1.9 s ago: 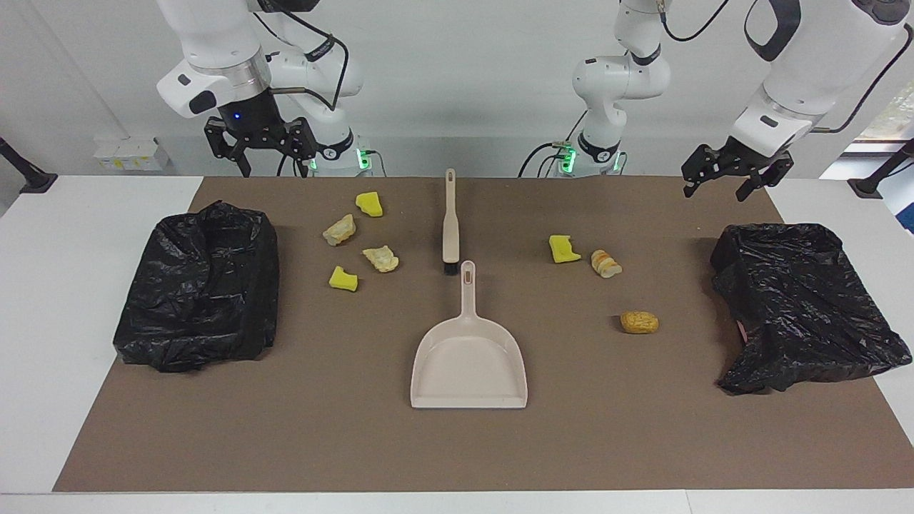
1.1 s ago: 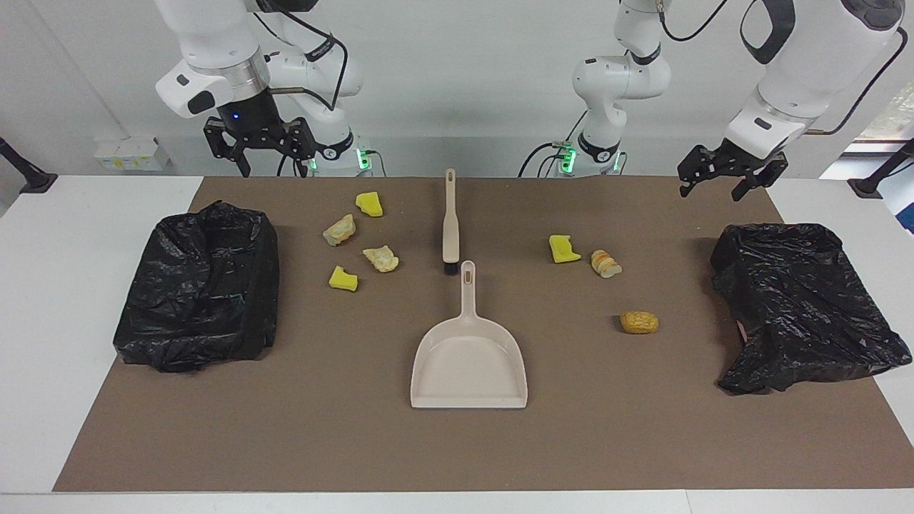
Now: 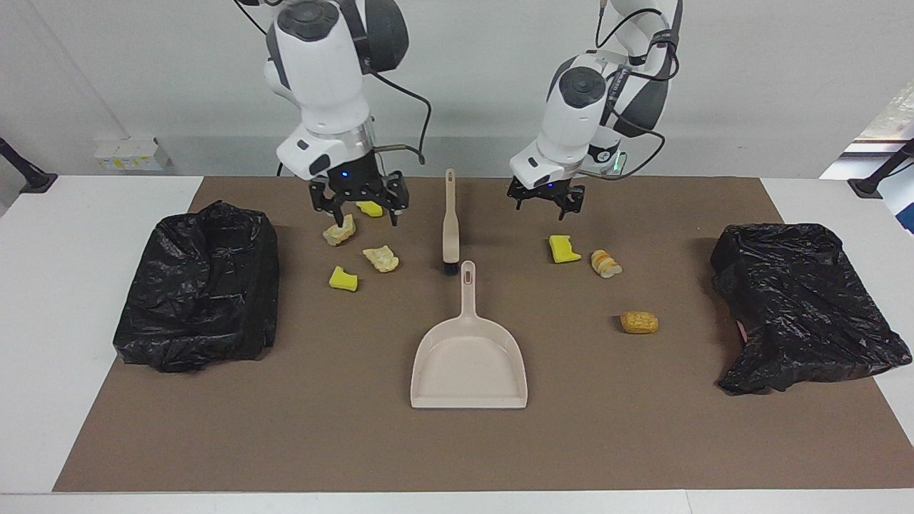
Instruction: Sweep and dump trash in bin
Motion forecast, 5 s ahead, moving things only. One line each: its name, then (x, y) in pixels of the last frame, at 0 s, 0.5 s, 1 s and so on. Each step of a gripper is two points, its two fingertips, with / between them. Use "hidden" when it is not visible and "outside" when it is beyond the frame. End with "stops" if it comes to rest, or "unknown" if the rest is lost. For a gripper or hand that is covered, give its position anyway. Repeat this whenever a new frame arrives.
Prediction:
beige dustpan: (468, 354) (468, 354) (468, 354) (469, 355) (452, 363) (434, 367) (441, 345) (453, 312) (466, 283) (473, 278) (473, 278)
beige hand brush: (451, 226) hidden hidden hidden (456, 228) (470, 238) (519, 256) (573, 265) (644, 276) (662, 293) (609, 292)
golden brown bread roll: (638, 323) (638, 323) (638, 323) (638, 323) (638, 323) (638, 323) (638, 323) (638, 323) (638, 323) (633, 322) (581, 314)
robot's left gripper: (515, 208)/(554, 218) (464, 199)/(498, 207) (439, 187)/(471, 194) (436, 197)/(465, 203) (451, 208)/(460, 210) (482, 225)/(491, 225) (538, 244)/(548, 242) (574, 234)/(583, 229) (634, 256)/(643, 251) (650, 270)/(660, 269) (610, 266)/(620, 267)
robot's right gripper: (351, 228)/(400, 227) (430, 275)/(474, 273) (451, 290)/(490, 287) (457, 294)/(474, 294) (441, 297)/(455, 295) (388, 301)/(401, 295) (387, 286)/(397, 276) (389, 285)/(391, 272) (409, 278)/(409, 266) stops

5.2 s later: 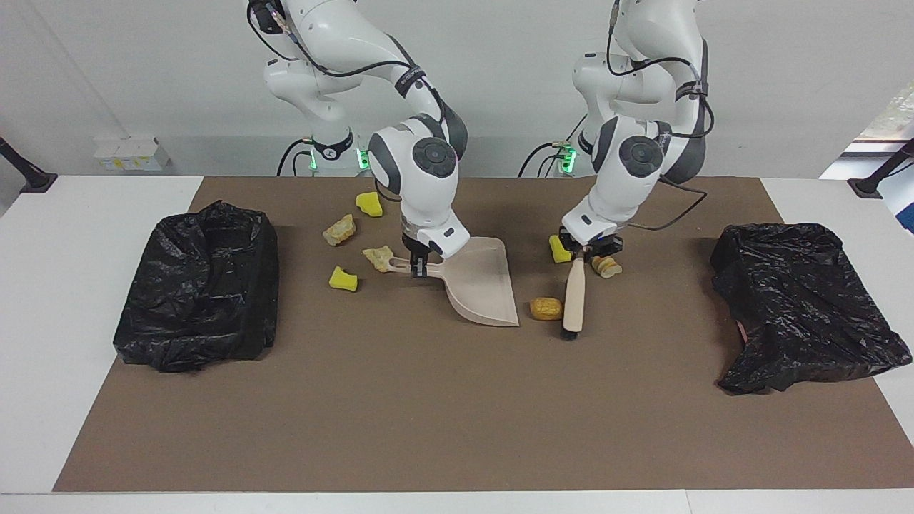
beige dustpan: (473, 278) (472, 279) (470, 280) (472, 279) (474, 278) (474, 278) (474, 278) (471, 280) (466, 283) (456, 287) (407, 281)
beige hand brush: (576, 288) (519, 263) (544, 249) (582, 231) (605, 220) (591, 231) (559, 245) (529, 260) (531, 265) (548, 271) (543, 269)
golden brown bread roll: (547, 308) (493, 293) (491, 293) (491, 292) (493, 290) (493, 290) (493, 290) (482, 289) (462, 288) (445, 290) (397, 286)
small striped croissant: (606, 264) (606, 264) (606, 264) (606, 264) (605, 264) (601, 267) (568, 283) (513, 301) (486, 306) (466, 311) (423, 307)
yellow sponge piece: (563, 250) (563, 250) (563, 250) (563, 250) (563, 250) (561, 251) (542, 259) (500, 266) (482, 265) (467, 267) (421, 260)
robot's left gripper: (575, 259)/(585, 261) (510, 235)/(520, 236) (532, 218)/(542, 216) (563, 203)/(572, 198) (580, 202)/(588, 196) (562, 217)/(569, 212) (525, 232)/(533, 228) (491, 228)/(500, 228) (498, 229)/(507, 230) (536, 244)/(546, 244) (520, 233)/(530, 232)
robot's right gripper: (415, 278)/(415, 267) (415, 278)/(415, 267) (413, 278)/(414, 267) (415, 278)/(415, 266) (416, 278)/(416, 267) (416, 278)/(416, 266) (416, 278)/(416, 266) (415, 278)/(415, 266) (413, 278)/(412, 267) (390, 281)/(391, 269) (302, 280)/(304, 268)

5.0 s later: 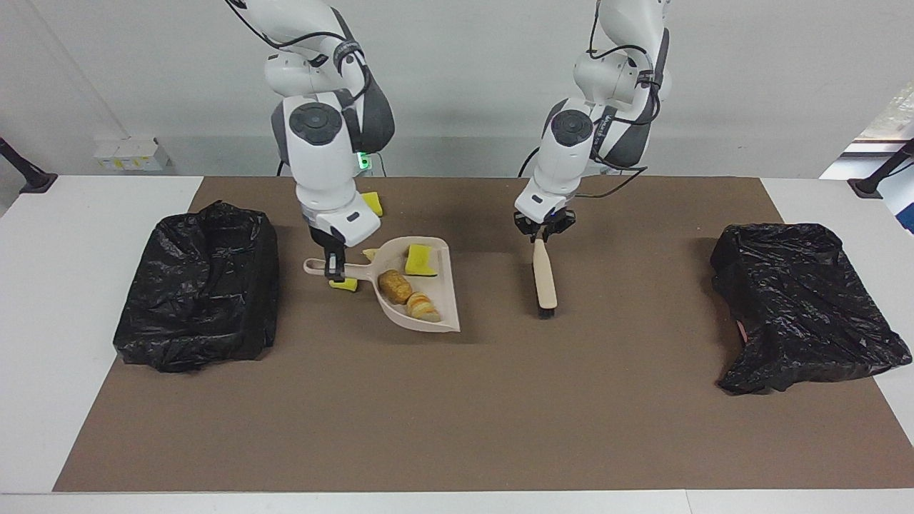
beige dustpan: (406, 281) (294, 270) (204, 254) (169, 249) (163, 247) (161, 242) (182, 246) (256, 273) (354, 316) (428, 349) (481, 363)
beige hand brush: (543, 268) (506, 238) (497, 232) stops
golden brown bread roll: (396, 286) (285, 274) (191, 256) (166, 247) (215, 254) (232, 274) hidden hidden (231, 288) stops
small striped croissant: (421, 307) (314, 294) (220, 277) (189, 275) (207, 285) (226, 303) (220, 314) stops
yellow sponge piece: (420, 260) (317, 249) (230, 235) (201, 232) (226, 236) (229, 244) hidden hidden (221, 257) stops
robot's left gripper: (519, 232)/(529, 231) (481, 208)/(490, 208) (479, 213)/(500, 211) (521, 236)/(557, 232) (590, 261)/(628, 257) (656, 246)/(699, 245) (687, 219)/(733, 221) (705, 212)/(752, 212) stops
robot's right gripper: (300, 280)/(301, 267) (188, 268)/(193, 256) (114, 244)/(121, 233) (79, 230)/(86, 218) (77, 225)/(82, 212) (90, 215)/(92, 201) (100, 210)/(105, 198) (165, 226)/(175, 216) (318, 259)/(332, 253) (424, 284)/(440, 282) (495, 298)/(509, 298)

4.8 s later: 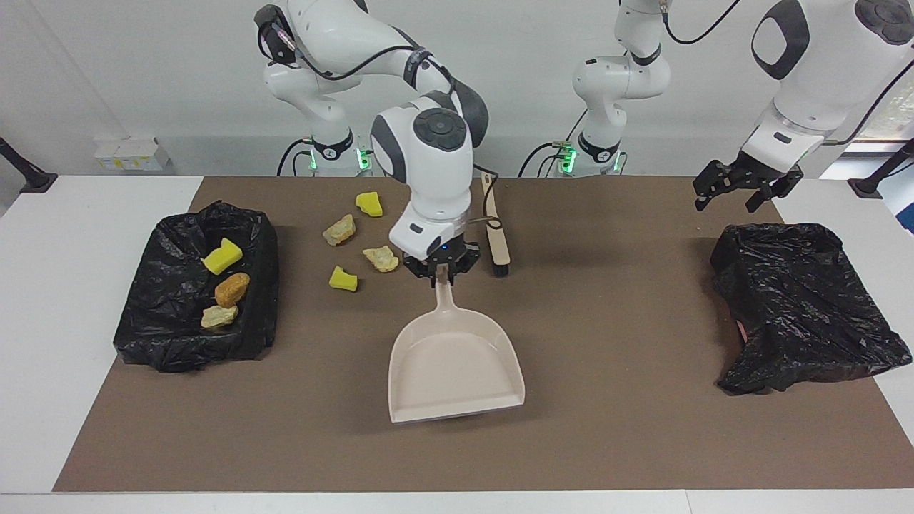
beige dustpan: (454, 357) (512, 370) stops
beige hand brush: (496, 228) hidden hidden hidden (496, 228) (496, 228) (496, 228) (494, 228) (485, 223) (439, 217) (385, 210)
robot's left gripper: (702, 208)/(749, 208) (702, 208)/(749, 208) (702, 208)/(749, 208) (702, 208)/(749, 208) (701, 207)/(749, 208) (644, 215)/(694, 220) (576, 256)/(624, 261) (525, 295)/(569, 301) (495, 301)/(537, 306) (495, 309)/(521, 312) (504, 311)/(517, 312)
robot's right gripper: (480, 292)/(494, 291) (499, 304)/(513, 304) (500, 304)/(517, 304) (497, 290)/(536, 292) (487, 210)/(531, 210) (476, 184)/(514, 183) (473, 195)/(507, 193) (480, 195)/(501, 194) (487, 192)/(496, 192) (447, 182)/(456, 183) (391, 174)/(399, 178)

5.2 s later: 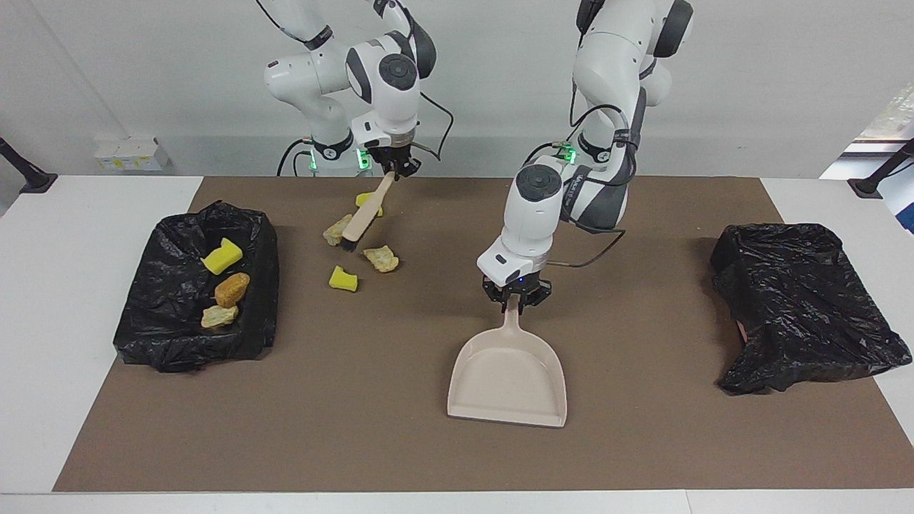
beige dustpan: (508, 370) (520, 350) (509, 314) (482, 277) (475, 271) (463, 267) (466, 274) (465, 277) (463, 275) (467, 272) (464, 263)
beige hand brush: (368, 208) (330, 210) (338, 221) (367, 248) (386, 253) (436, 253) (388, 286) (368, 308) (398, 299) (413, 249) (377, 231)
yellow sponge piece: (343, 280) (343, 280) (343, 280) (356, 298) (366, 306) (378, 310) (379, 310) (382, 307) (404, 284) (420, 244) (408, 253)
beige crumpled lump: (340, 230) (340, 230) (348, 233) (381, 260) (403, 265) (468, 264) (468, 270) (468, 272) (466, 269) (467, 265) (467, 259)
pale yellow crumpled lump: (381, 258) (381, 258) (381, 258) (401, 270) (419, 277) (457, 290) (457, 305) (460, 308) (463, 306) (463, 302) (455, 294)
robot's left gripper: (513, 308)/(527, 310) (549, 289)/(562, 297) (555, 277)/(562, 288) (530, 256)/(532, 266) (511, 246)/(514, 256) (512, 248)/(515, 258) (514, 250)/(518, 259) (511, 249)/(517, 258) (507, 243)/(513, 251) stops
robot's right gripper: (374, 180)/(382, 185) (356, 177)/(363, 184) (363, 188)/(371, 193) (392, 212)/(400, 216) (444, 206)/(454, 208) (430, 209)/(440, 210) (379, 243)/(390, 243) (335, 281)/(346, 280) (382, 254)/(393, 251) (388, 207)/(398, 203) (365, 183)/(376, 182)

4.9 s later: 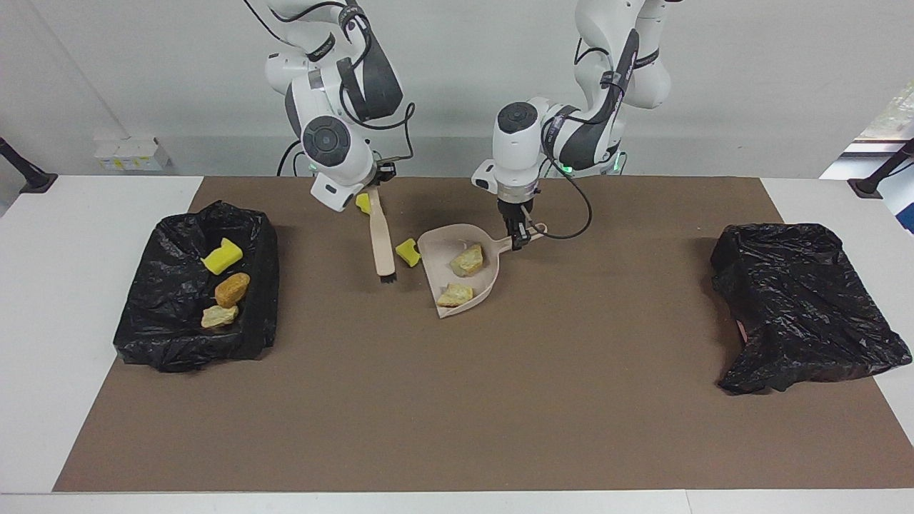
beige hand brush: (380, 233) (355, 221) (349, 206) (347, 184) (345, 190) (347, 193) (364, 193) (376, 207) (394, 219) (416, 225) (418, 224)
yellow sponge piece: (370, 204) (370, 204) (370, 204) (370, 204) (370, 204) (370, 204) (371, 206) (369, 210) (383, 218) (408, 234) (413, 237)
yellow sponge piece: (408, 253) (408, 253) (408, 253) (408, 253) (408, 253) (408, 253) (408, 253) (408, 253) (414, 253) (428, 254) (430, 254)
pale yellow crumpled lump: (456, 296) (448, 284) stops
robot's right gripper: (366, 184)/(376, 182) (365, 170)/(375, 173) (367, 147)/(375, 152) (367, 146)/(375, 151) (365, 154)/(373, 159) (377, 158)/(384, 163) (388, 153)/(396, 157) (395, 165)/(403, 168) (413, 187)/(422, 189) (430, 180)/(439, 181) (402, 181)/(412, 182)

